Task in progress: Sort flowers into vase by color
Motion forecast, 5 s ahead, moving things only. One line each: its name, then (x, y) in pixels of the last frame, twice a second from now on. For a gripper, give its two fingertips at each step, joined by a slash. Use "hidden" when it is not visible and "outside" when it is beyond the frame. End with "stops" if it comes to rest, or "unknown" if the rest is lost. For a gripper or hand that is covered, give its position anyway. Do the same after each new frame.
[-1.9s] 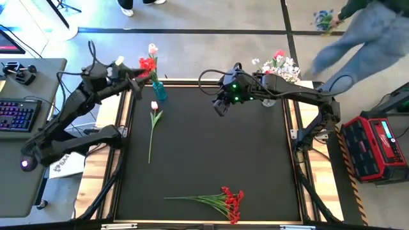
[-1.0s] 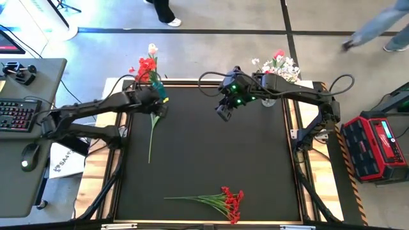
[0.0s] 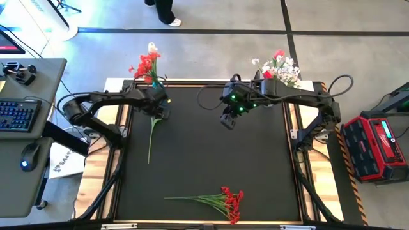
pale pink tulip: (154, 128) (155, 130) (170, 132) (164, 89) (159, 67) (156, 66) (157, 67) (159, 69) (166, 80) (171, 84) (171, 84)
left gripper: (154, 118)/(158, 117) (158, 121)/(161, 120) (175, 125)/(178, 123) (168, 84)/(168, 81) (161, 61)/(160, 59) (159, 61)/(157, 59) (160, 64)/(157, 59) (161, 68)/(155, 56) (156, 76)/(149, 61) (156, 77)/(148, 64) (167, 72)/(155, 62)

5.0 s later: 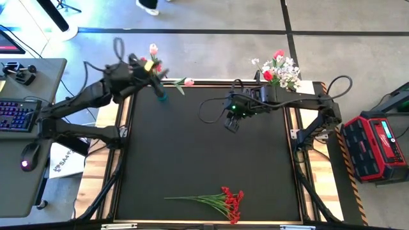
pale pink tulip: (171, 84) (171, 84) (170, 84) (164, 74) (159, 69) (154, 66) (152, 67) (156, 70) stops
left gripper: (167, 72)/(156, 61) (172, 89)/(168, 76) (172, 85)/(171, 81) (167, 74)/(166, 71) (161, 69)/(159, 67) (155, 66)/(153, 64) (151, 65)/(149, 62) (156, 68)/(152, 62) (165, 79)/(157, 67) (180, 125)/(179, 110) (189, 185)/(193, 170)
right gripper: (235, 121)/(235, 109) (233, 119)/(233, 107) (234, 120)/(234, 108) (234, 119)/(234, 107) (235, 119)/(235, 106) (235, 118)/(235, 106) (233, 118)/(233, 105) (233, 119)/(233, 107) (235, 122)/(235, 110) (241, 126)/(241, 114) (254, 138)/(256, 125)

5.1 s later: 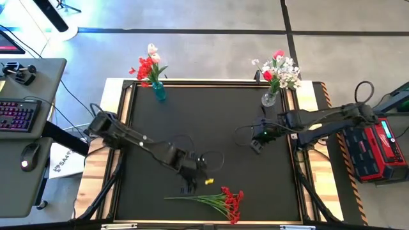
red flower bunch with green stems: (214, 203) (214, 203) (215, 202) (218, 199) (220, 173) (202, 114) (185, 54) (172, 48) (170, 48) (174, 51) (178, 59)
left gripper: (190, 193)/(195, 178) (193, 204)/(197, 190) (198, 200)/(199, 196) (201, 196)/(202, 193) (203, 179)/(203, 176) (192, 127)/(191, 125) (181, 75)/(180, 73) (173, 67)/(172, 65) (172, 66)/(171, 64) (175, 69)/(174, 67) (175, 73)/(174, 70)
right gripper: (256, 140)/(258, 127) (254, 146)/(256, 132) (257, 154)/(258, 140) (258, 170)/(258, 157) (256, 171)/(251, 160) (241, 145)/(240, 136) (226, 119)/(229, 113) (228, 104)/(230, 100) (257, 106)/(258, 104) (273, 100)/(273, 98) (272, 101)/(273, 98)

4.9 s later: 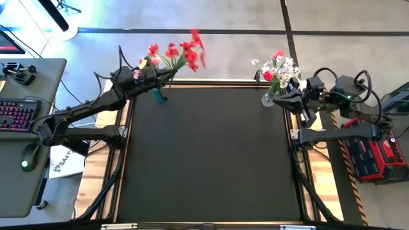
red flower bunch with green stems: (179, 57) (174, 61) (161, 53) (160, 57) (158, 58) (158, 59) (160, 60) (160, 65) (165, 73) (170, 80) (172, 81)
left gripper: (176, 72)/(175, 70) (169, 73)/(168, 71) (162, 66)/(160, 64) (158, 70)/(156, 67) (156, 74)/(154, 72) (155, 75)/(153, 74) (157, 74)/(155, 72) (157, 78)/(150, 73) (159, 81)/(147, 74) (162, 82)/(146, 74) (162, 84)/(147, 74)

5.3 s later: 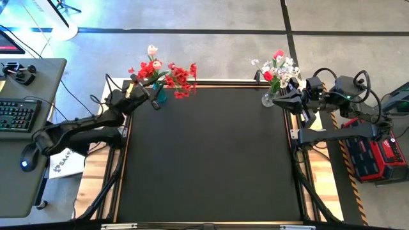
red flower bunch with green stems: (172, 81) (172, 81) (172, 81) (171, 79) (169, 77) (166, 76) (162, 75) stops
left gripper: (162, 84)/(146, 74) (160, 84)/(146, 75) (157, 84)/(148, 77) (155, 82)/(151, 79) (154, 82)/(152, 80) (152, 83)/(150, 81) (151, 85)/(149, 83) (150, 87)/(148, 84) (151, 87)/(148, 85) (151, 86)/(148, 83) (150, 83)/(145, 77)

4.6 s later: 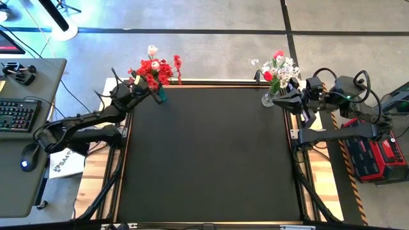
left gripper: (150, 86)/(148, 83) (150, 82)/(144, 76) (150, 80)/(143, 74) (153, 77)/(151, 66) (157, 78)/(153, 65) (154, 76)/(147, 63) (152, 73)/(144, 59) (152, 66)/(145, 52) (161, 74)/(157, 56) (172, 99)/(172, 83) (180, 117)/(181, 102)

